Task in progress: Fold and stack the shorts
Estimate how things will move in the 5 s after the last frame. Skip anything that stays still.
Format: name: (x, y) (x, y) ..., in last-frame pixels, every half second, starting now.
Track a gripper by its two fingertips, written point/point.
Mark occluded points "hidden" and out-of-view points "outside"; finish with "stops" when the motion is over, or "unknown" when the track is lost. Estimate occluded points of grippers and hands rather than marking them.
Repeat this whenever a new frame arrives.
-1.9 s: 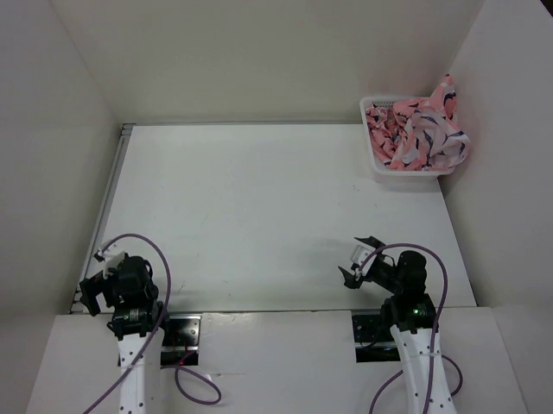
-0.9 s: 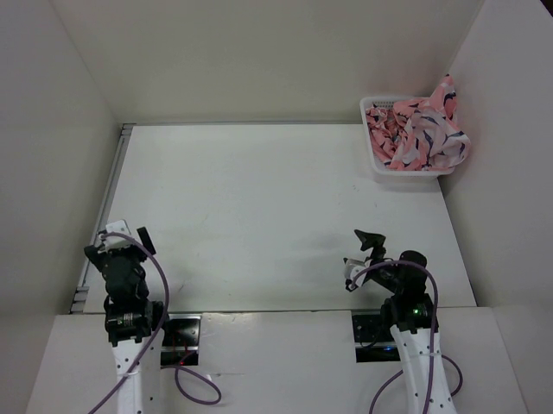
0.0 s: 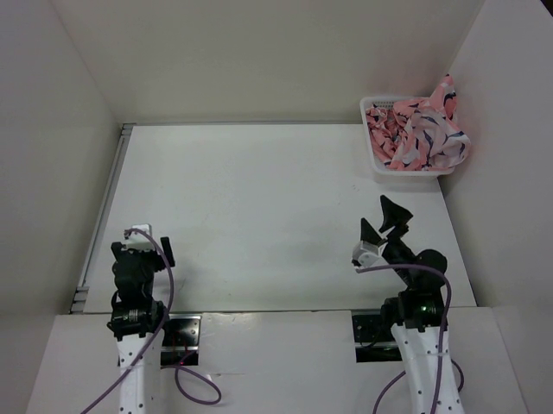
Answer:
pink shark-print shorts: (419, 131) (419, 131) (419, 131) (419, 131) (419, 131) (418, 132) (417, 132) (417, 132) (415, 131) (413, 130) (406, 126)
robot's left gripper: (135, 246)/(166, 242) (120, 203)/(154, 201) (149, 174)/(177, 175) (158, 173)/(183, 173) (160, 174)/(185, 174) (165, 174)/(190, 174) (165, 174)/(190, 174) (166, 170)/(191, 170) (163, 163)/(188, 165) (164, 168)/(189, 170) (171, 167)/(196, 170)
robot's right gripper: (362, 217)/(380, 196) (348, 120)/(379, 95) (362, 89)/(379, 89) (378, 113)/(384, 115) (379, 122)/(388, 124) (379, 128)/(393, 131) (389, 135)/(389, 135) (395, 118)/(395, 118) (398, 106)/(398, 106) (393, 104)/(393, 104) (394, 74)/(394, 74)

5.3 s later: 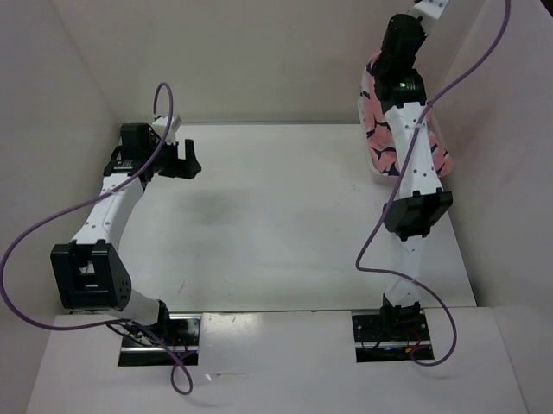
pink shark-print shorts: (399, 122) (342, 96) (274, 137) (238, 180) (240, 182) (243, 184) (244, 185) (244, 185) (247, 187) (260, 190) (274, 193)
robot's left gripper: (176, 163)/(201, 168) (167, 149)/(195, 155) (152, 165)/(181, 170) (162, 179)/(190, 184) (171, 197)/(198, 203) (175, 203)/(201, 208) (177, 202)/(202, 206) (174, 202)/(200, 206) (174, 200)/(200, 204) (242, 222)/(261, 239) (285, 232)/(299, 251)
robot's right gripper: (408, 34)/(408, 34) outside (239, 41)/(258, 36) (233, 82)/(263, 74) (269, 167)/(296, 148) (265, 197)/(284, 179) (245, 161)/(264, 151) (247, 169)/(265, 164) (257, 169)/(257, 169) (285, 112)/(286, 112) (309, 136)/(309, 136)

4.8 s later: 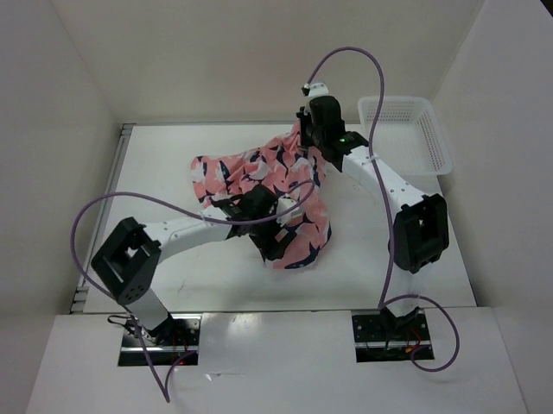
pink shark-print shorts: (272, 191) (276, 194) (275, 189) (258, 182) (251, 182) (251, 182) (253, 182) (253, 182) (255, 180) (264, 149) (264, 176)
robot's left gripper: (267, 235)/(282, 255) (289, 240)/(302, 259) (294, 241)/(294, 241) (210, 198)/(210, 198) (195, 203)/(215, 210) (190, 229)/(214, 239) (195, 230)/(212, 237) (202, 231)/(202, 231) (191, 220)/(191, 220) (162, 139)/(162, 139) (250, 224)/(269, 243)
robot's right gripper: (303, 130)/(303, 130) (320, 148)/(320, 148) (327, 142)/(327, 142) (320, 165)/(320, 165) (318, 185)/(319, 185) (319, 185)/(319, 185) (314, 195)/(327, 188) (316, 205)/(328, 196) (311, 203)/(311, 203) (302, 90)/(302, 90) (303, 149)/(303, 149)

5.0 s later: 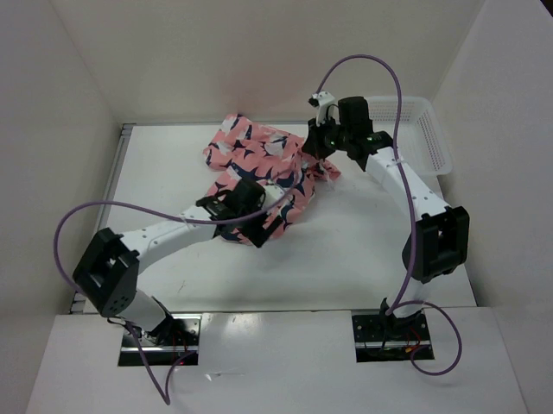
pink shark-print shorts: (264, 176) (264, 176) (264, 174) (260, 140) (248, 147) (243, 191) (263, 202) (266, 198) stops
robot's left gripper: (246, 218)/(266, 237) (218, 229)/(239, 245) (231, 231)/(231, 231) (158, 128)/(158, 128) (82, 114)/(82, 114) (150, 82)/(150, 82) (195, 147)/(195, 147) (180, 146)/(198, 148) (184, 165)/(201, 168) (193, 225)/(215, 231) (207, 231)/(216, 233)
robot's right gripper: (303, 149)/(303, 149) (305, 158)/(305, 158) (305, 157)/(305, 157) (313, 104)/(313, 104) (343, 87)/(343, 87) (309, 106)/(309, 106) (314, 139)/(314, 139) (309, 123)/(328, 125) (329, 151)/(336, 151) (331, 183)/(347, 182) (335, 193)/(354, 191)

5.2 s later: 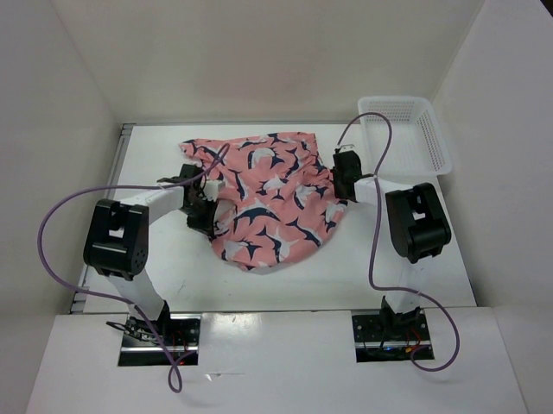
pink shark-print shorts: (266, 197) (257, 189) (248, 184) (247, 184) (247, 184) (250, 175) (251, 177) (251, 177) (252, 179) stops
robot's left gripper: (212, 235)/(212, 235) (196, 167)/(197, 167) (175, 163)/(200, 165) (178, 233)/(200, 234) (193, 234)/(211, 233) (210, 182)/(210, 182) (239, 195)/(258, 202) (203, 164)/(227, 172) (205, 198)/(225, 203) (219, 215)/(224, 216) (193, 220)/(193, 220)
robot's right gripper: (342, 191)/(347, 191) (327, 199)/(327, 199) (316, 204)/(316, 204) (316, 203)/(316, 203) (316, 203)/(316, 203) (316, 203)/(316, 203) (316, 203)/(316, 203) (316, 203)/(316, 203) (318, 206)/(318, 206) stops

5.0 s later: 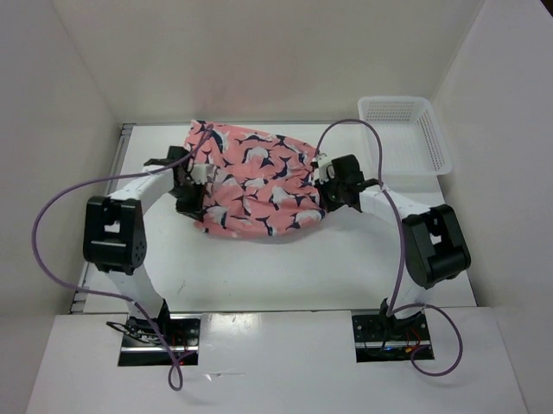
pink shark-print shorts: (252, 181) (242, 198) (247, 225) (247, 226) (247, 226) (246, 227) (239, 229) (239, 229) (239, 228) (240, 224) (240, 210)
robot's left gripper: (202, 220)/(202, 220) (174, 255)/(174, 255) (140, 266)/(147, 267) (142, 224)/(160, 227) (187, 184)/(205, 187) (185, 196)/(203, 199) (170, 195)/(193, 199) (180, 140)/(203, 142) (187, 150)/(207, 151) (200, 157)/(200, 157) (193, 89)/(193, 89)
robot's right gripper: (321, 205)/(321, 205) (322, 219)/(322, 219) (331, 248)/(338, 229) (323, 206)/(329, 198) (311, 184)/(316, 181) (305, 184)/(310, 181) (295, 165)/(305, 160) (292, 173)/(310, 162) (298, 188)/(315, 174) (305, 186)/(311, 180) (308, 150)/(308, 150)

